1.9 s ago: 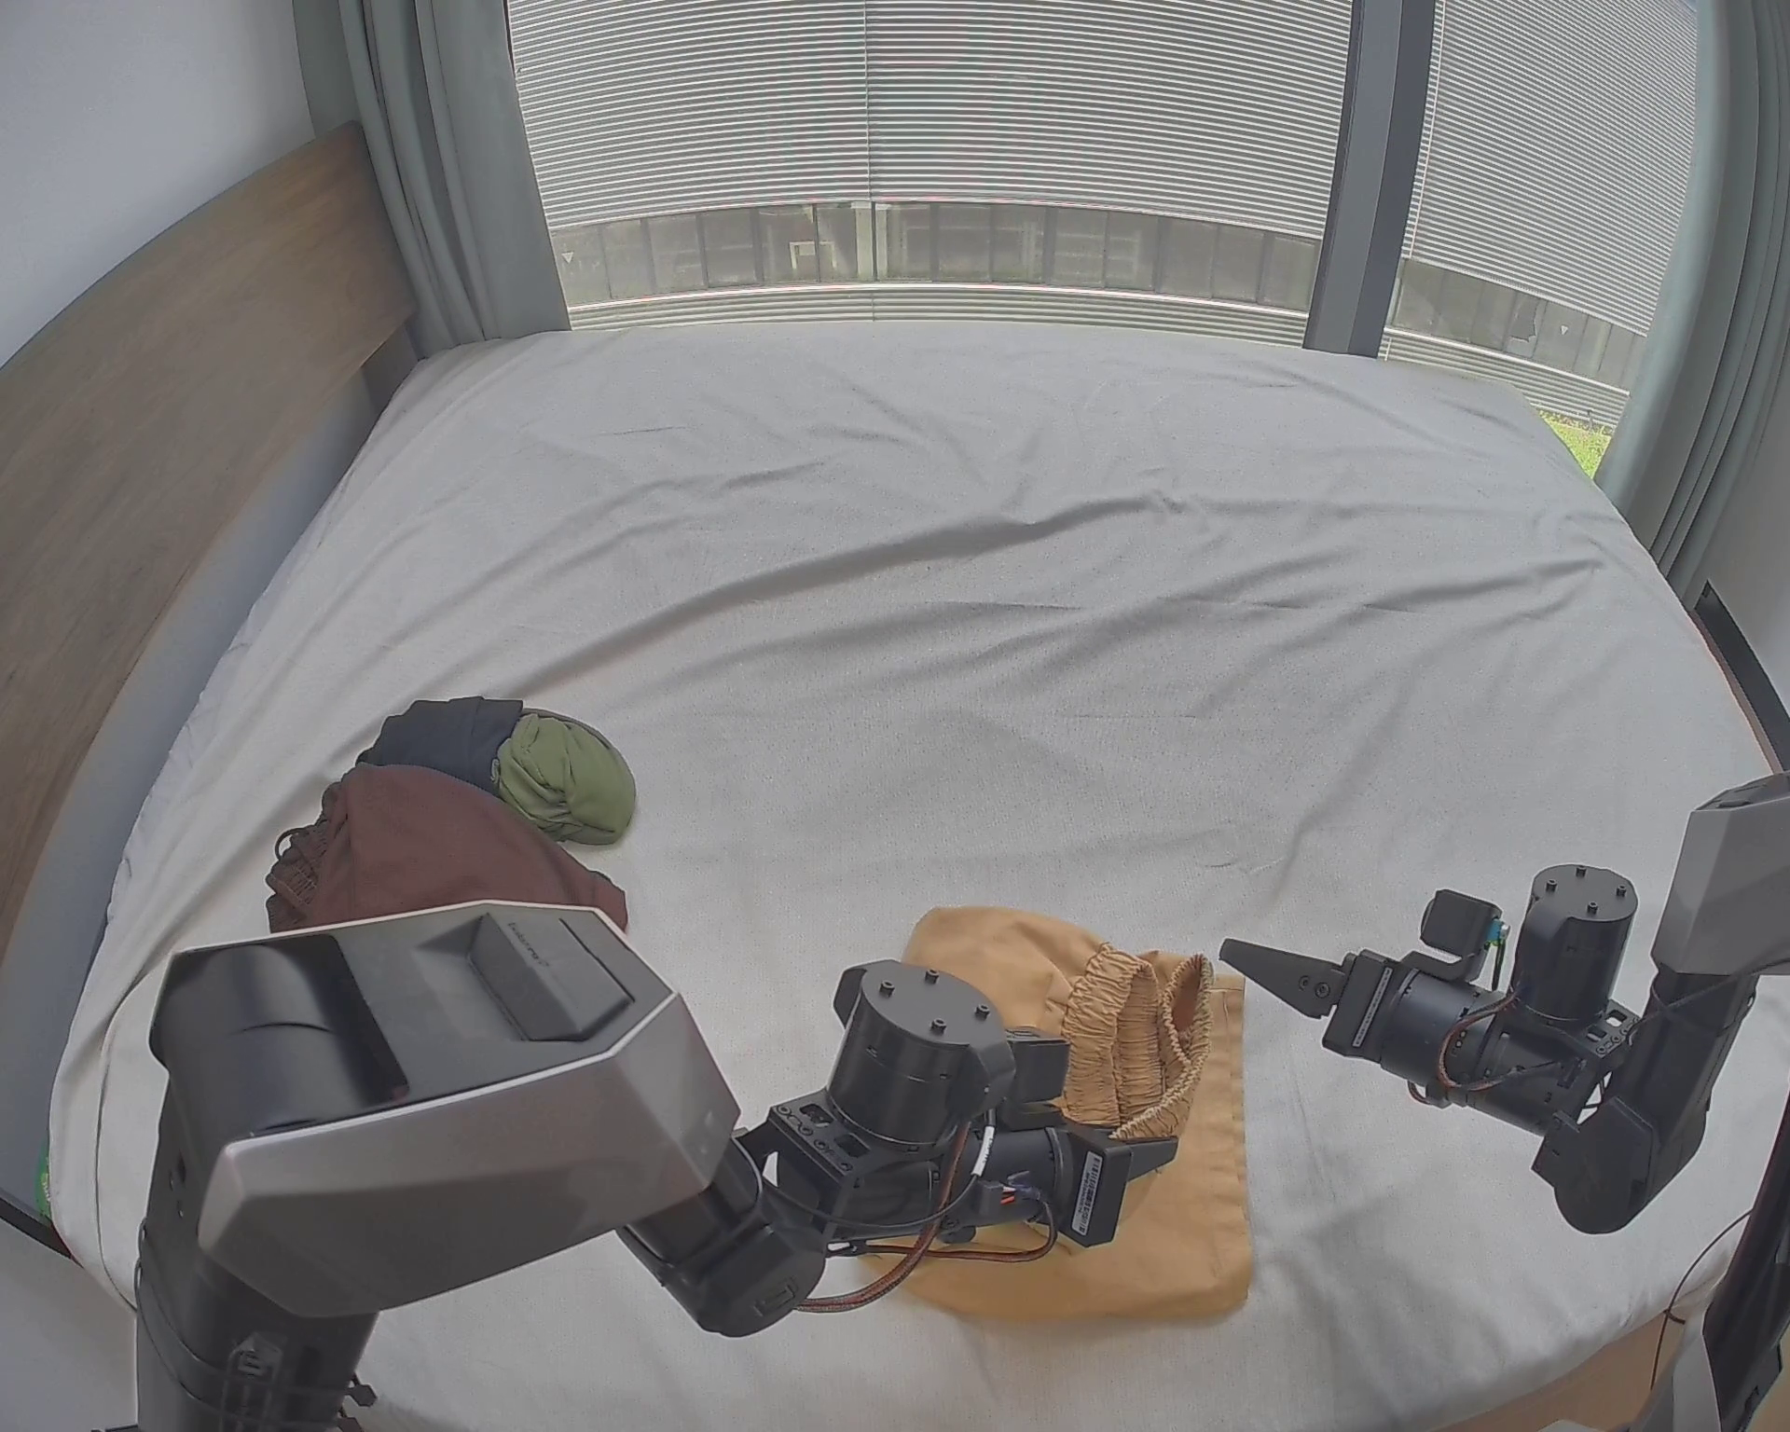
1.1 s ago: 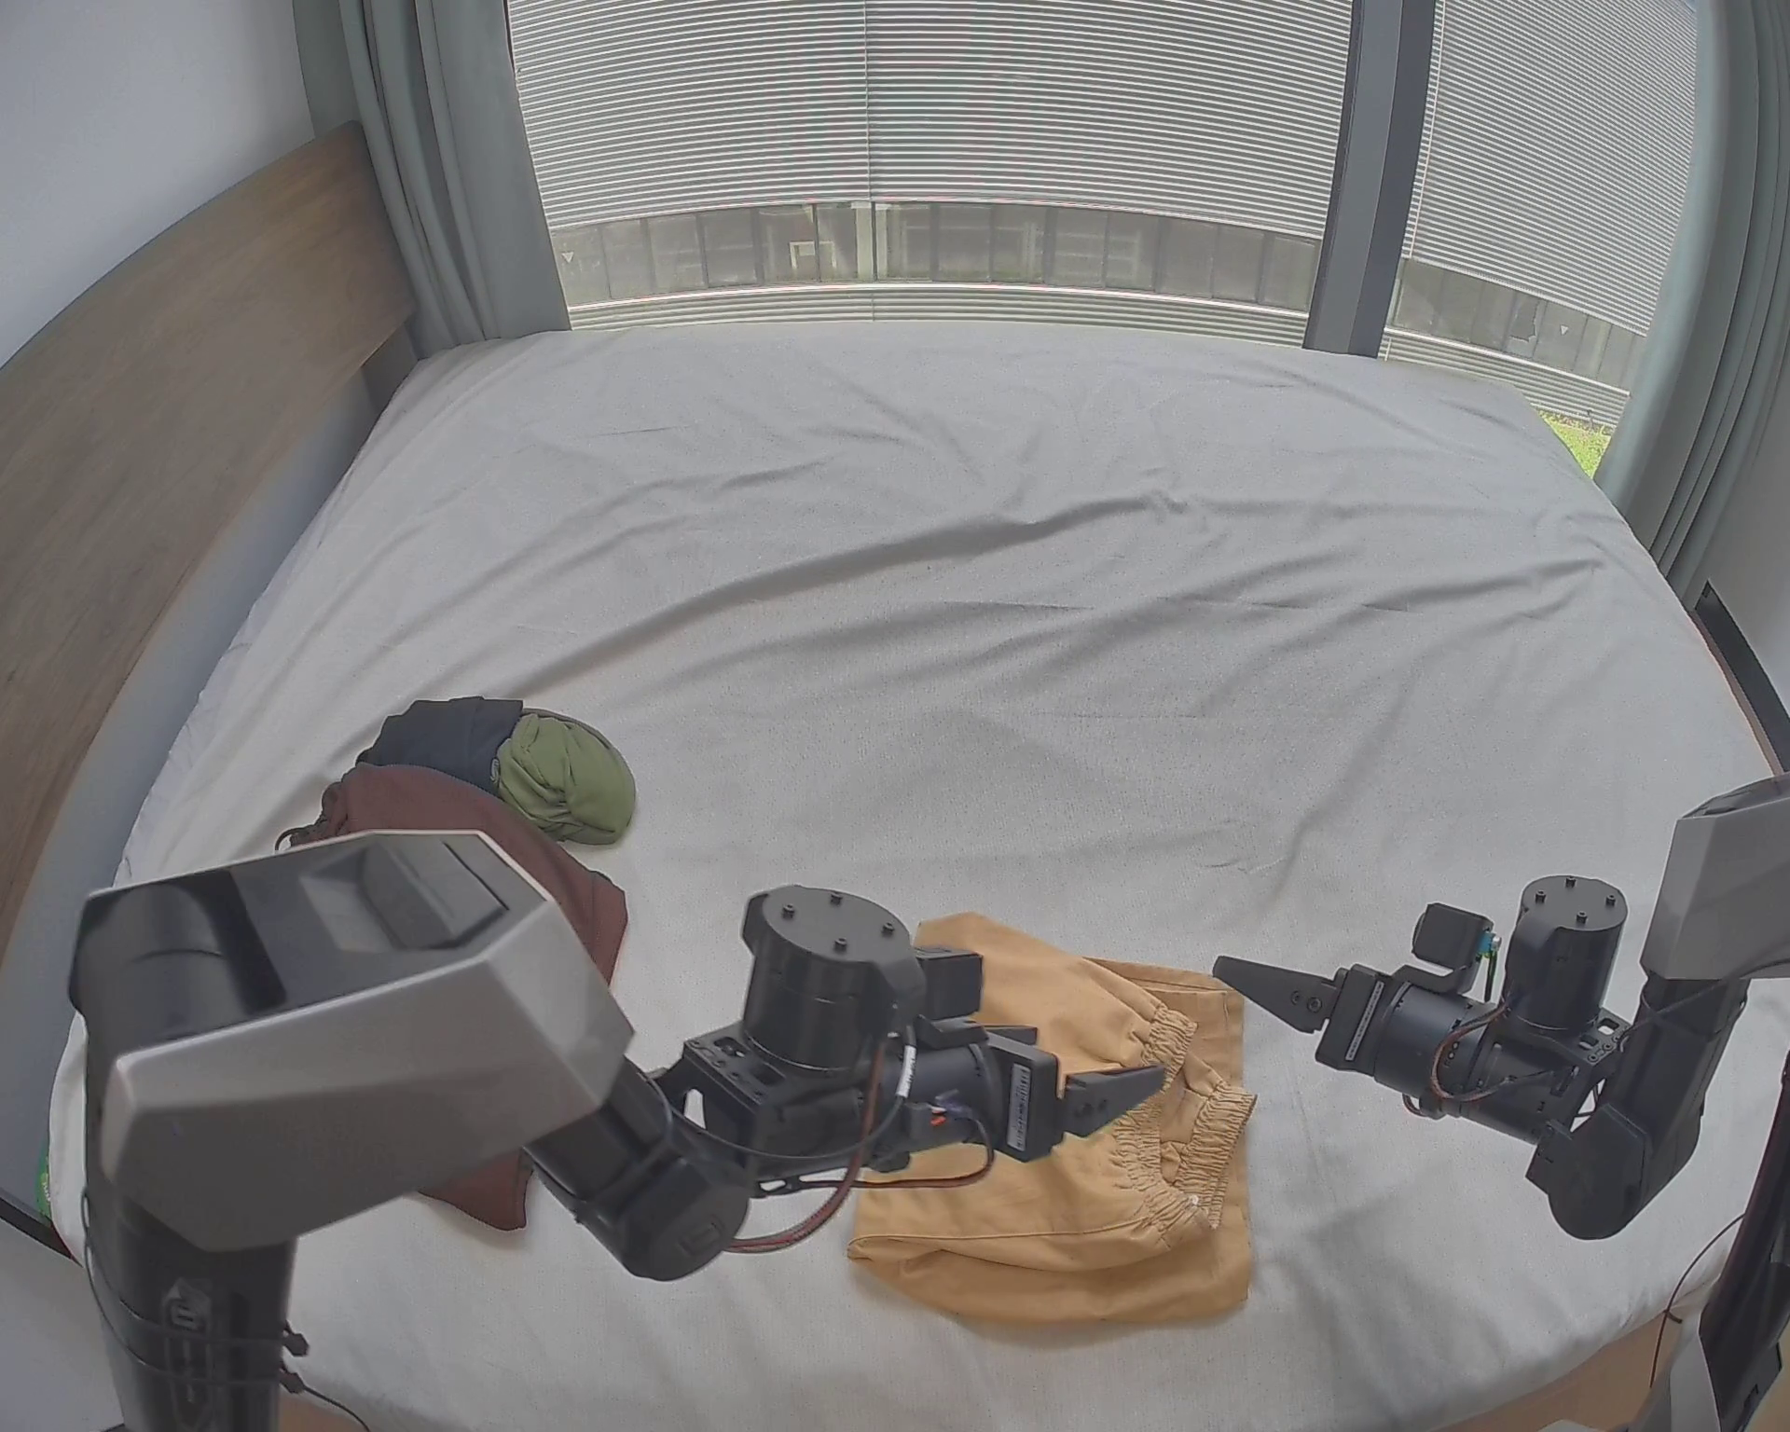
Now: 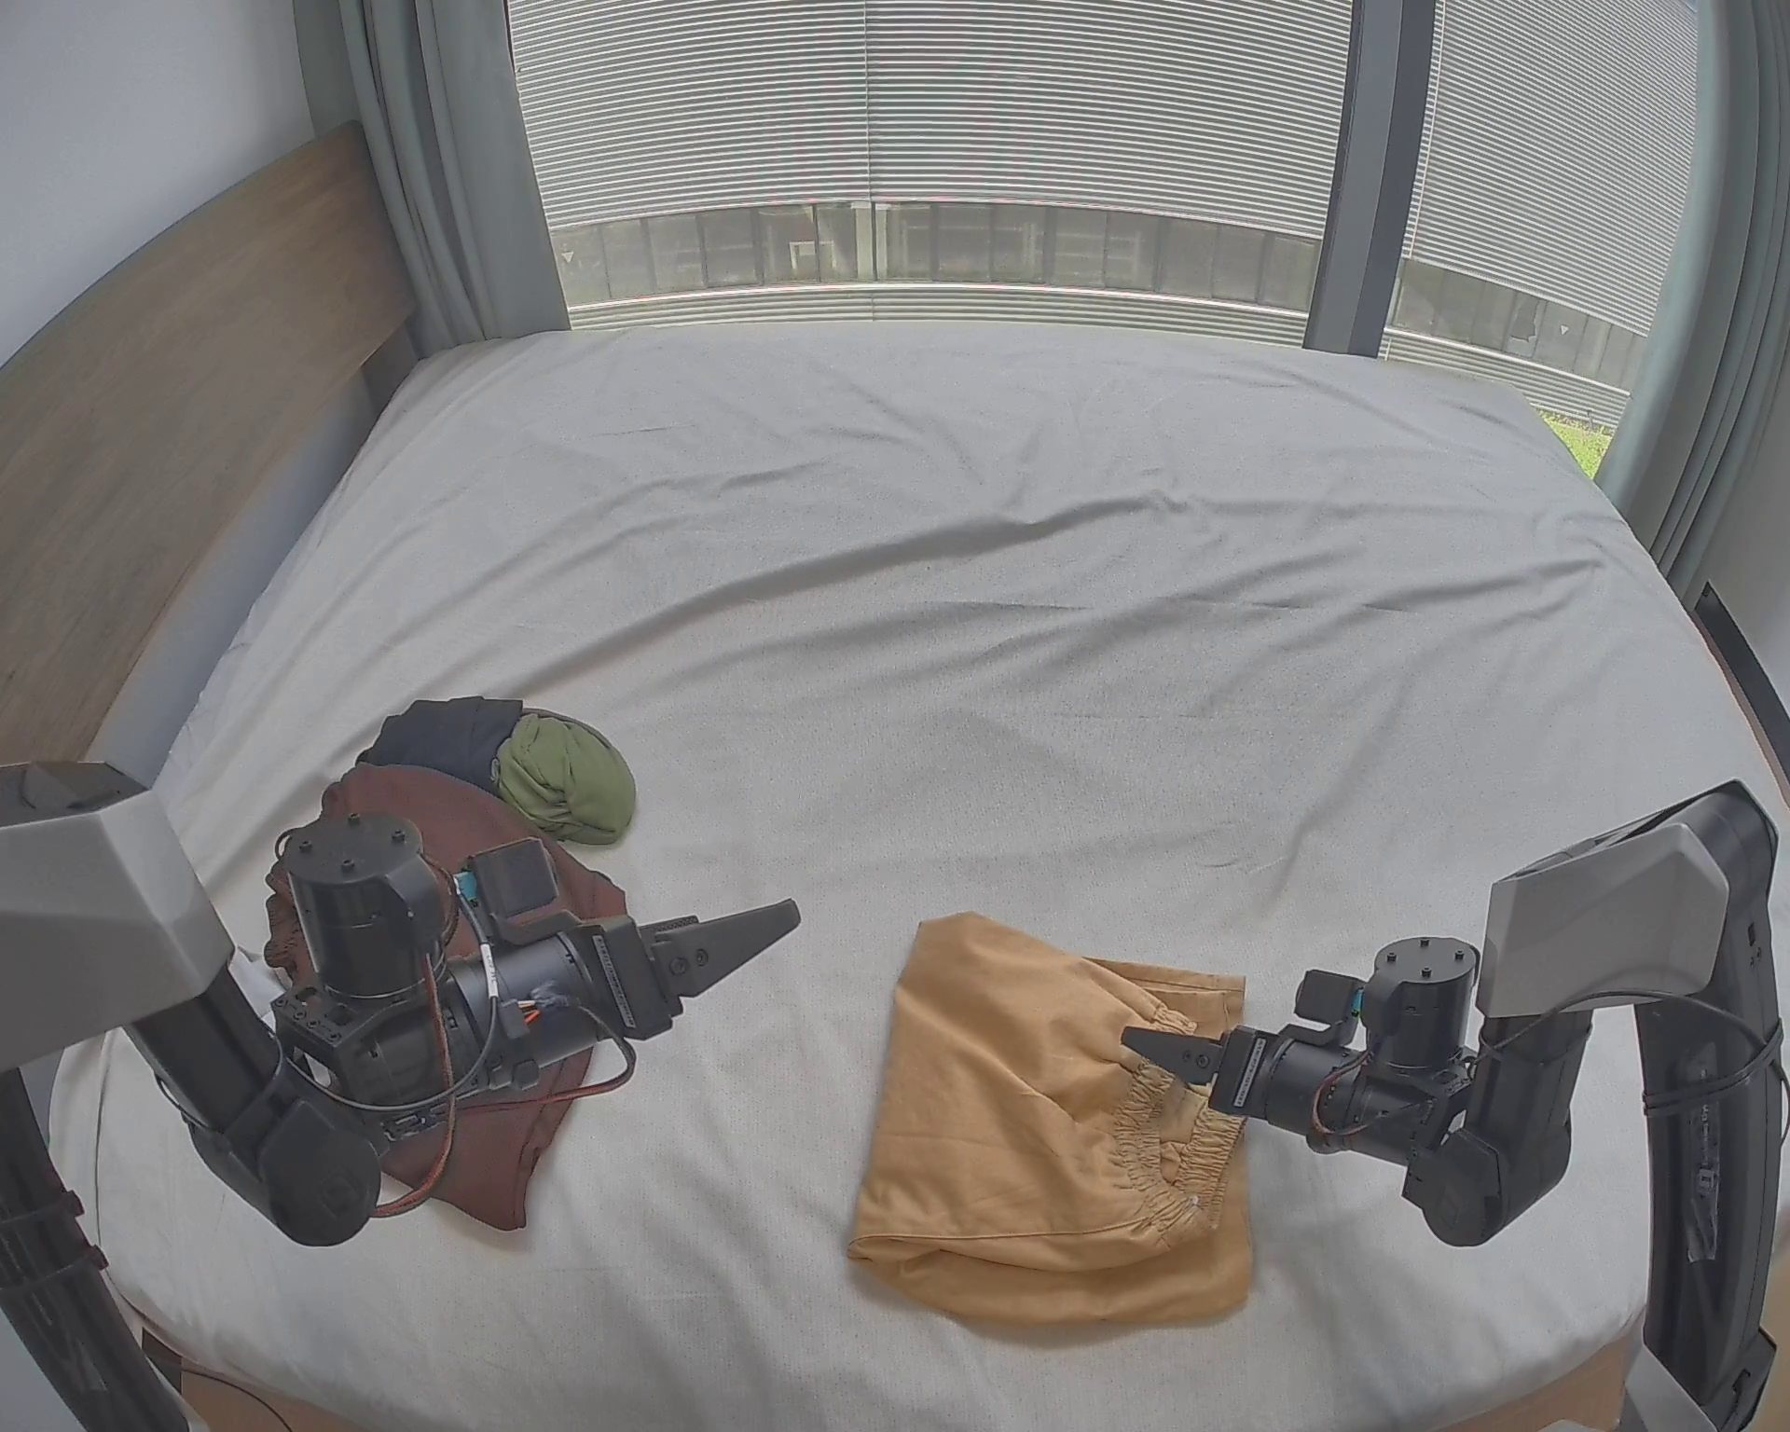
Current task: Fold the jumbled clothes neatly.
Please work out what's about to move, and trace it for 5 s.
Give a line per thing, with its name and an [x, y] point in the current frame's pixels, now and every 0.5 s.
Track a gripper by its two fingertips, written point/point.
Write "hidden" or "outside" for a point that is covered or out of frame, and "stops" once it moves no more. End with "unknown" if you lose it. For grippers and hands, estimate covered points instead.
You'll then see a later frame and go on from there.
robot's left gripper: [693, 918]/[788, 909] [706, 946]/[799, 938] [709, 952]/[802, 945] [716, 962]/[809, 956] [722, 967]/[814, 963] [724, 973]/[816, 970] [724, 972]/[817, 969] [724, 967]/[816, 964] [724, 965]/[816, 963] [715, 952]/[807, 948] [713, 946]/[805, 943]
robot's right gripper: [1130, 1026]/[1207, 1042] [1154, 1040]/[1159, 1041] [1211, 1004]/[1215, 1005] [1242, 1030]/[1246, 1031] [1255, 1056]/[1260, 1057] [1206, 1091]/[1288, 1101] [1166, 1159]/[1251, 1163] [1126, 1153]/[1205, 1171] [1121, 1146]/[1194, 1166] [1150, 1152]/[1163, 1156] [1130, 1067]/[1142, 1070]

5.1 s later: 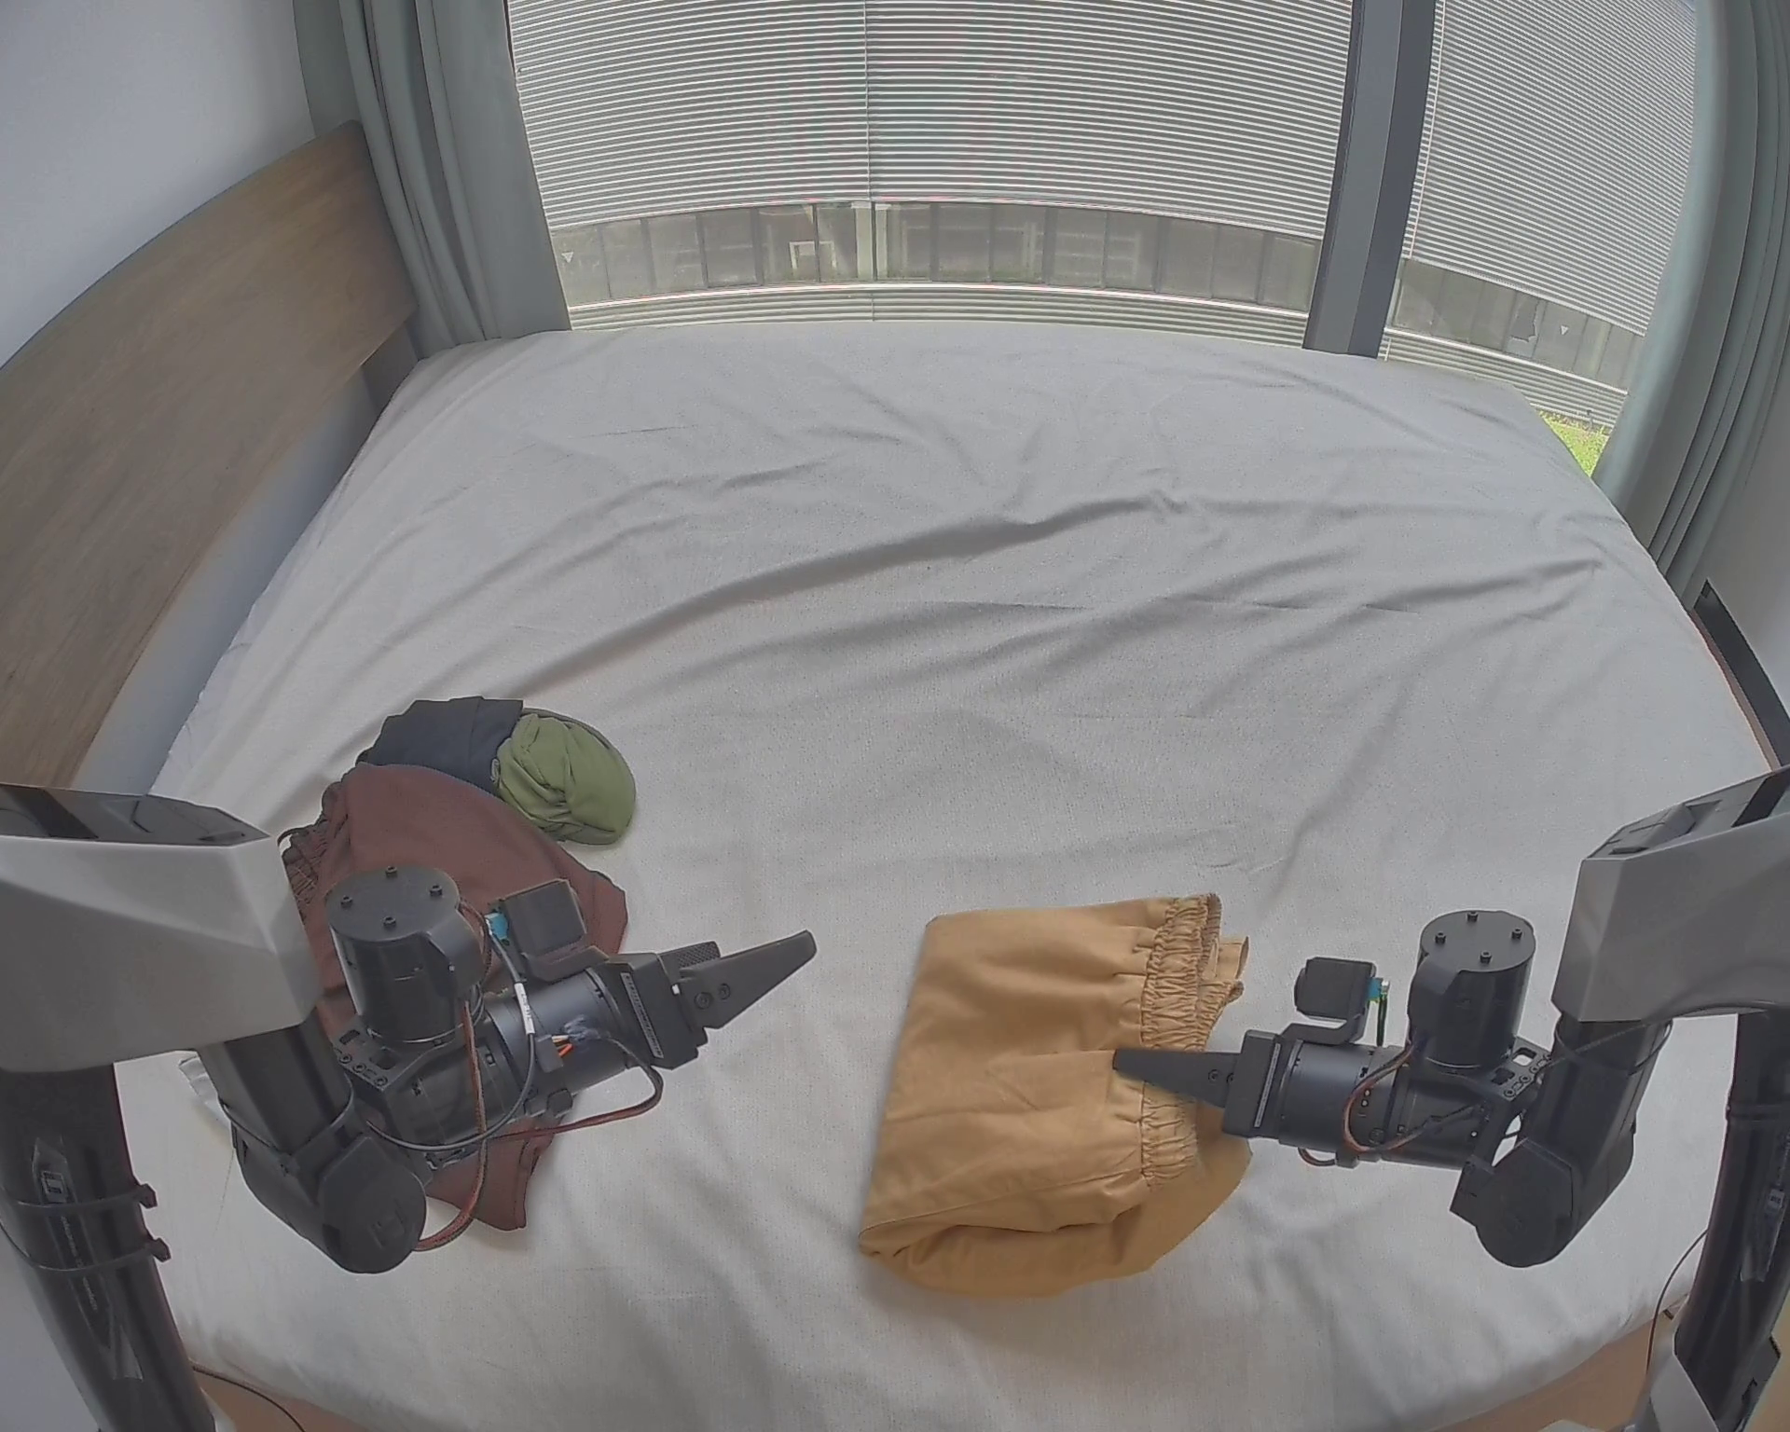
tan shorts: [1054, 1094] [1038, 973] [1010, 878] [999, 838] [989, 808] [978, 792] [988, 820] [1002, 843] stops
robot's left gripper: [713, 945]/[805, 942] [699, 938]/[789, 933] [689, 933]/[779, 927] [685, 930]/[774, 923] [683, 930]/[772, 923] [680, 928]/[768, 920] [678, 934]/[766, 925] [677, 932]/[765, 923] stops
robot's right gripper: [1122, 1050]/[1134, 1052] [1109, 927]/[1119, 929] [1077, 809]/[1087, 815] [1055, 744]/[1065, 752] [1050, 726]/[1061, 735] [1026, 680]/[1038, 689] [1056, 755]/[1067, 763] [1087, 820]/[1099, 826] [1077, 813]/[1140, 839] [1158, 714]/[1226, 747] [1054, 712]/[1130, 741]

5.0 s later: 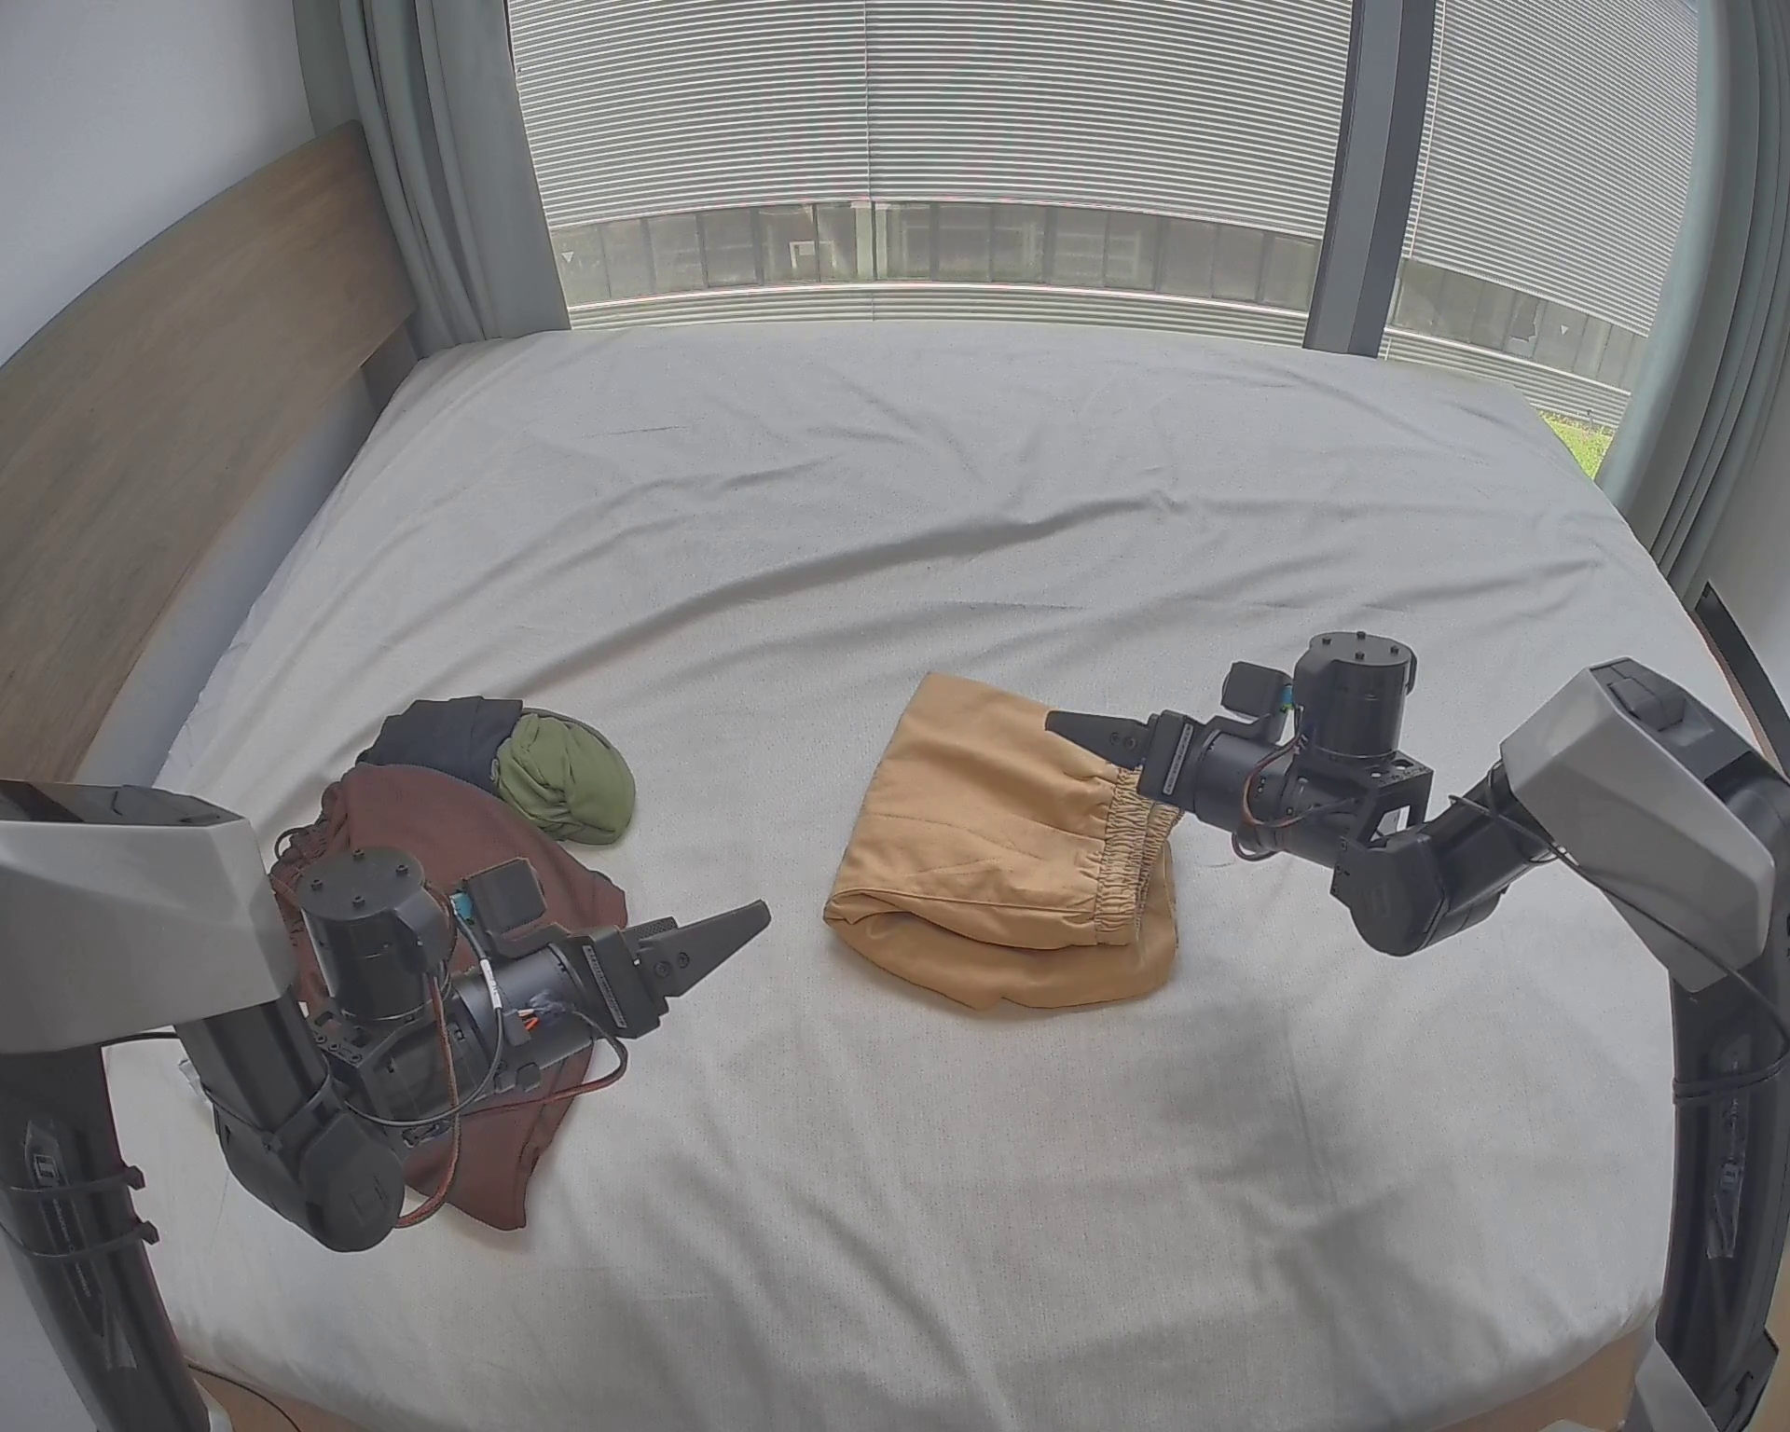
robot's left gripper: [672, 921]/[759, 911] [669, 919]/[756, 909] [662, 883]/[748, 871] [588, 761]/[669, 761] [385, 898]/[451, 1008] [268, 1020]/[318, 1191] [206, 1141]/[260, 1332] [179, 1207]/[253, 1385] [135, 1205]/[239, 1298] [81, 1202]/[207, 1271] [75, 1196]/[202, 1266]
robot's right gripper: [1054, 712]/[1130, 741] [1044, 818]/[1120, 841] [1072, 774]/[1148, 801] [1212, 764]/[1293, 772] [1416, 851]/[1471, 815] [1626, 934]/[1643, 860] [1719, 1145]/[1746, 1038] [1722, 1161]/[1784, 1113] [1703, 1178]/outside stops

